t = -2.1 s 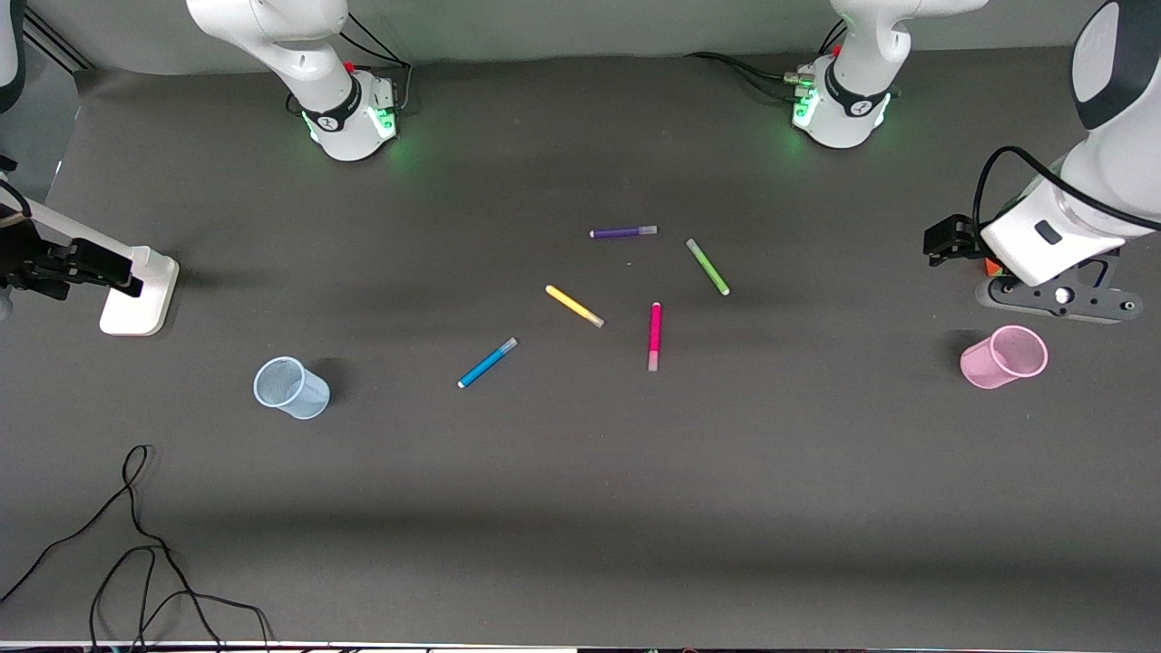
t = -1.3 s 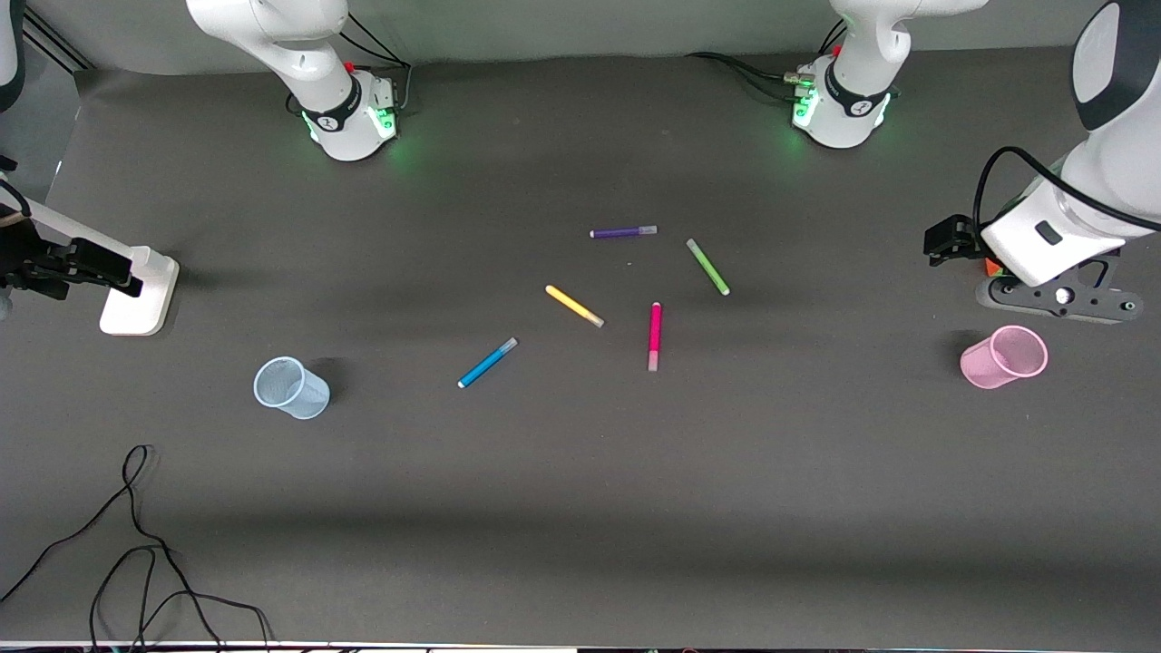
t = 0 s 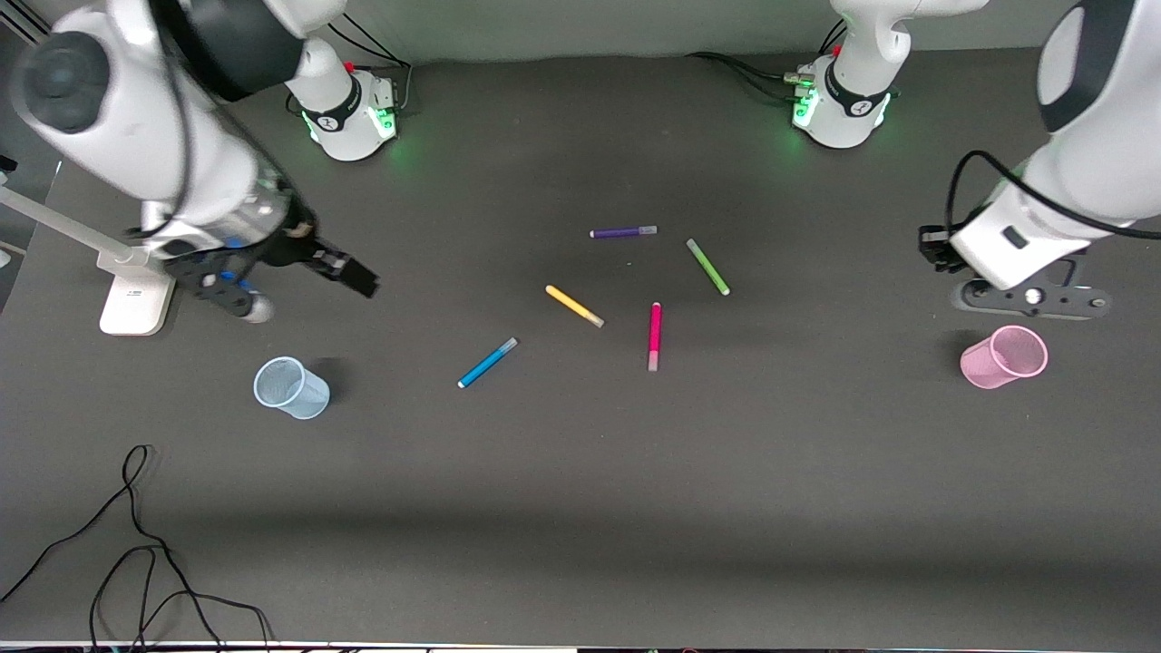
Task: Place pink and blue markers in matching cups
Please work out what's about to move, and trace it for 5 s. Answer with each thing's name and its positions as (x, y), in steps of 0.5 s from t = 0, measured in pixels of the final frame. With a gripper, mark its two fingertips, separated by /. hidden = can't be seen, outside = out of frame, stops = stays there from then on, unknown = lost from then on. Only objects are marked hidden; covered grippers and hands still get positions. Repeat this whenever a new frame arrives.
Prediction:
blue marker: (486, 363) (486, 363) (486, 363) (486, 363) (486, 363) (486, 363) (486, 363) (486, 363) (483, 363) (476, 364) (441, 361)
pink marker: (655, 336) (655, 336) (655, 336) hidden hidden hidden hidden hidden hidden hidden (961, 330)
robot's left gripper: (936, 265)/(949, 266) (814, 301)/(828, 302) (715, 321)/(728, 321) (657, 328)/(670, 327) (647, 331)/(663, 331) (641, 332)/(655, 332) (647, 336)/(655, 336) (699, 292)/(709, 291) (803, 265)/(815, 266) (908, 294)/(920, 299) (965, 312)/(975, 320)
robot's right gripper: (323, 263)/(374, 291) (420, 242)/(456, 286) (439, 265)/(470, 307) (465, 294)/(491, 333) (484, 317)/(507, 354) (487, 325)/(509, 361) (490, 332)/(510, 364) (497, 344)/(508, 360) (501, 350)/(506, 357) (493, 350)/(499, 356) (460, 340)/(466, 347)

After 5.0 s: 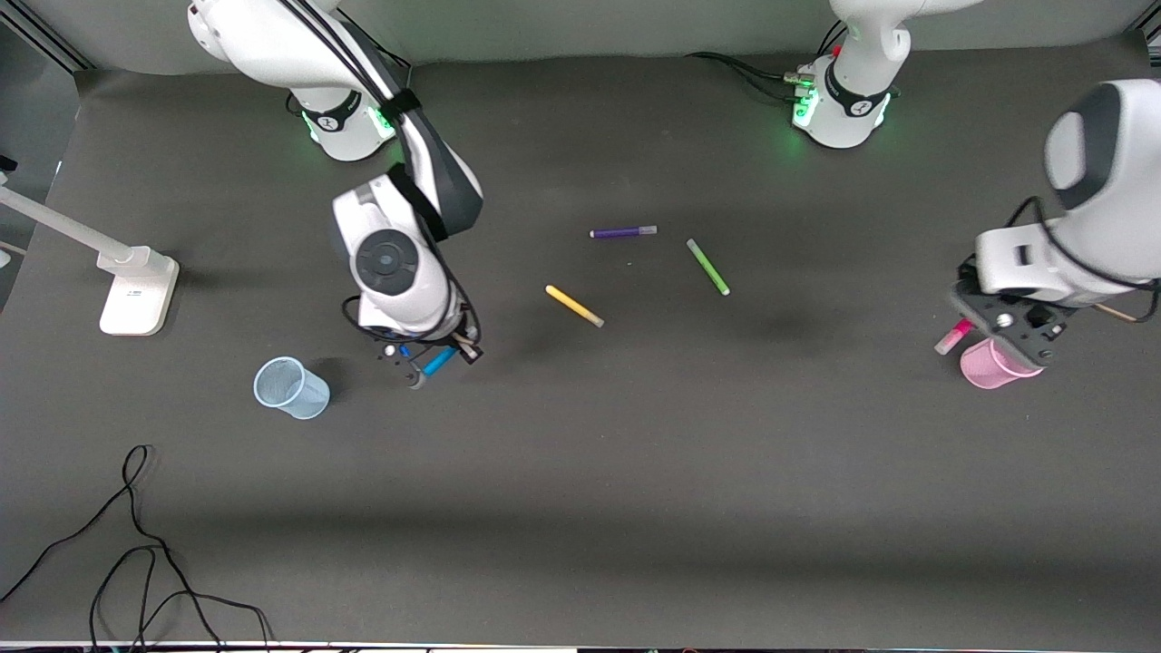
blue marker: (441, 361) (376, 357) (262, 356) (195, 351) (209, 346) (231, 345) (257, 348) (266, 352) (275, 356) (282, 365) (290, 379)
pink marker: (961, 330) (1017, 324) (1014, 338) (1002, 352) (997, 358) stops
robot's left gripper: (965, 312)/(975, 320) (1017, 311)/(1024, 321) (1020, 326)/(1026, 335) (1001, 345)/(1006, 354) (1005, 336)/(1027, 370) (1040, 333)/(1078, 384) (1029, 286)/(1083, 336) (975, 254)/(1049, 291) (908, 243)/(986, 260) (926, 242)/(1005, 256) (955, 245)/(1034, 254)
robot's right gripper: (460, 340)/(466, 347) (396, 332)/(405, 338) (260, 327)/(271, 329) (187, 325)/(198, 323) (208, 318)/(218, 317) (224, 323)/(234, 322) (252, 326)/(261, 326) (262, 329)/(269, 329) (266, 337)/(274, 337) (269, 341)/(276, 340) (248, 349)/(285, 346)

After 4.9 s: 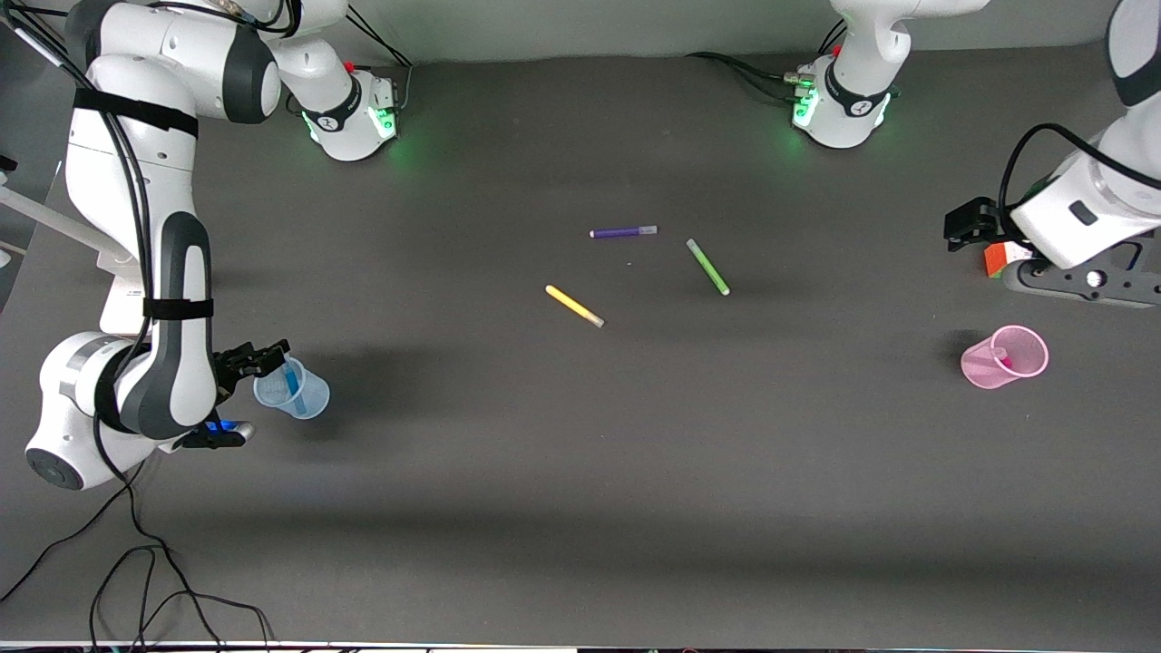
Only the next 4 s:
robot's right gripper: (253, 346)/(285, 344) (224, 357)/(270, 354) (216, 343)/(272, 345) (207, 324)/(264, 332) (161, 301)/(220, 309) (120, 286)/(178, 295) (106, 286)/(168, 289) (98, 285)/(161, 287) (96, 281)/(161, 283)

